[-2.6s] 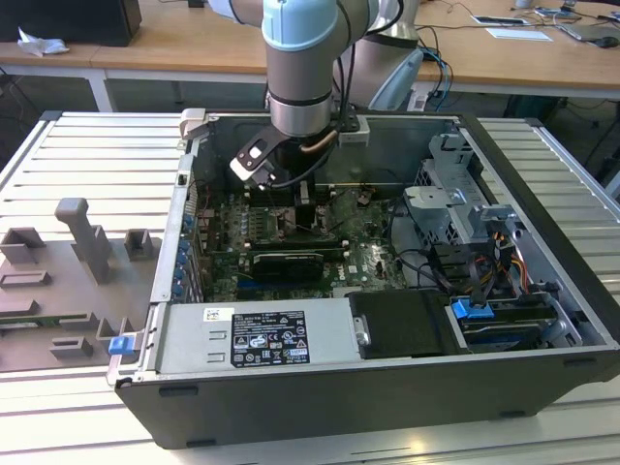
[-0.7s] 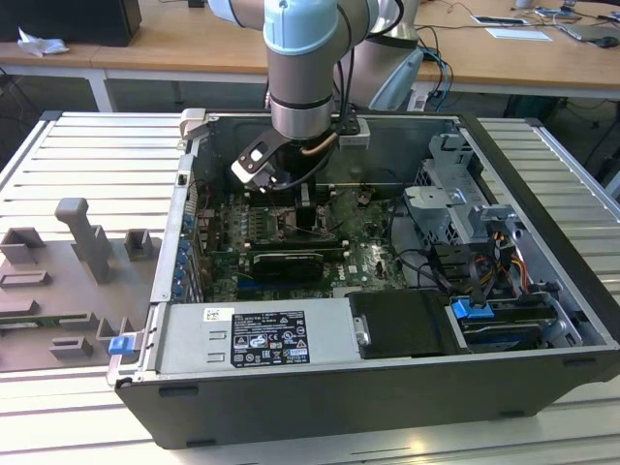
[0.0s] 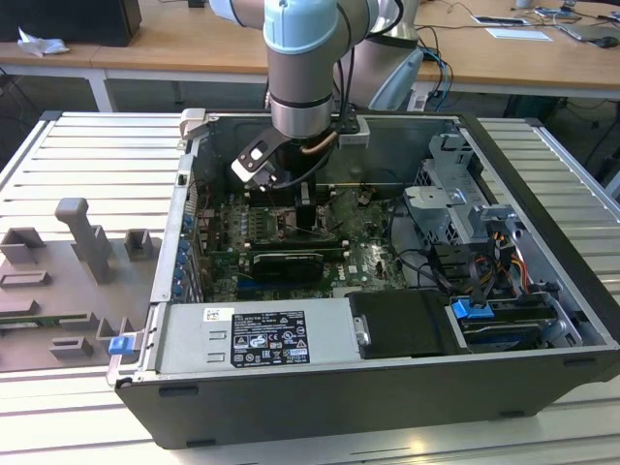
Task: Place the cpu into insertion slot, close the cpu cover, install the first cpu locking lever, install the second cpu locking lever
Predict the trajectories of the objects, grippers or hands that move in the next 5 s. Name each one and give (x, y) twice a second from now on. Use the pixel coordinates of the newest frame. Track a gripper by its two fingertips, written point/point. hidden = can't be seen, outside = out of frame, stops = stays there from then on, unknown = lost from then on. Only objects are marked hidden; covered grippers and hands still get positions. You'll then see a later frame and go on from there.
gripper: (305, 234)/(302, 212) (305, 229)/(303, 207) (305, 223)/(304, 212) (304, 219)/(304, 217) (304, 217)/(304, 217) (304, 216)/(304, 216) (305, 215)/(305, 215) stops

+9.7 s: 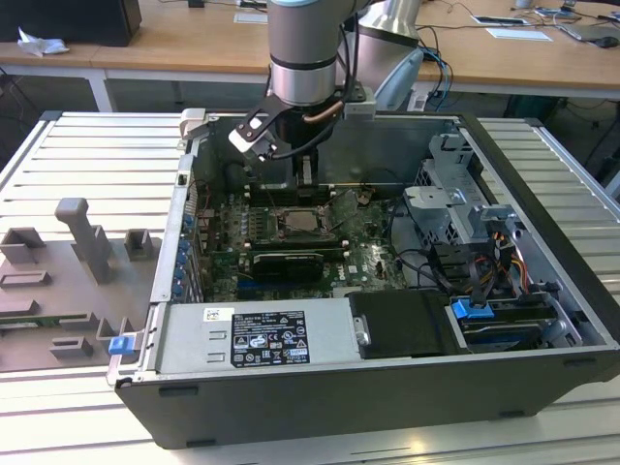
gripper: (305, 206)/(305, 206) (305, 204)/(305, 204) (306, 202)/(306, 201) (306, 200)/(306, 200) (306, 199)/(306, 198) (306, 198)/(306, 197) (306, 196)/(306, 196) (306, 196)/(306, 195) (306, 194)/(306, 194) stops

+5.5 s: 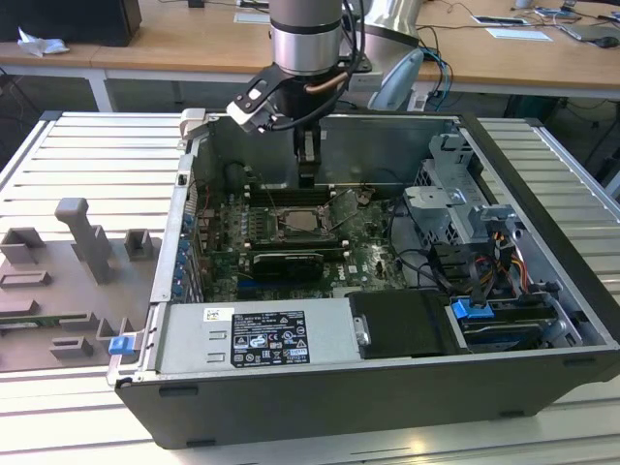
gripper: (307, 188)/(307, 188) (309, 188)/(309, 188) (325, 189)/(325, 188) (329, 192)/(329, 192) (330, 192)/(330, 192) (331, 192)/(331, 192) (333, 192)/(333, 192) (336, 193)/(336, 192) stops

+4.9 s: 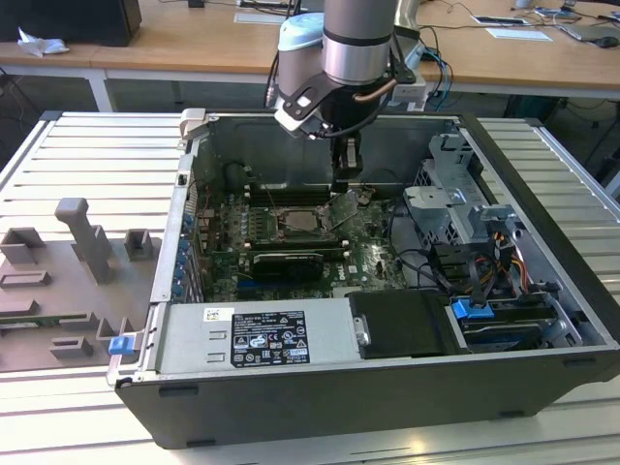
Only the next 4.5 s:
gripper: (340, 193)/(340, 192) (341, 193)/(341, 193) (354, 195)/(354, 195) (368, 198)/(367, 198) (366, 202)/(366, 202) (360, 202)/(360, 201) (357, 202)/(357, 202) stops

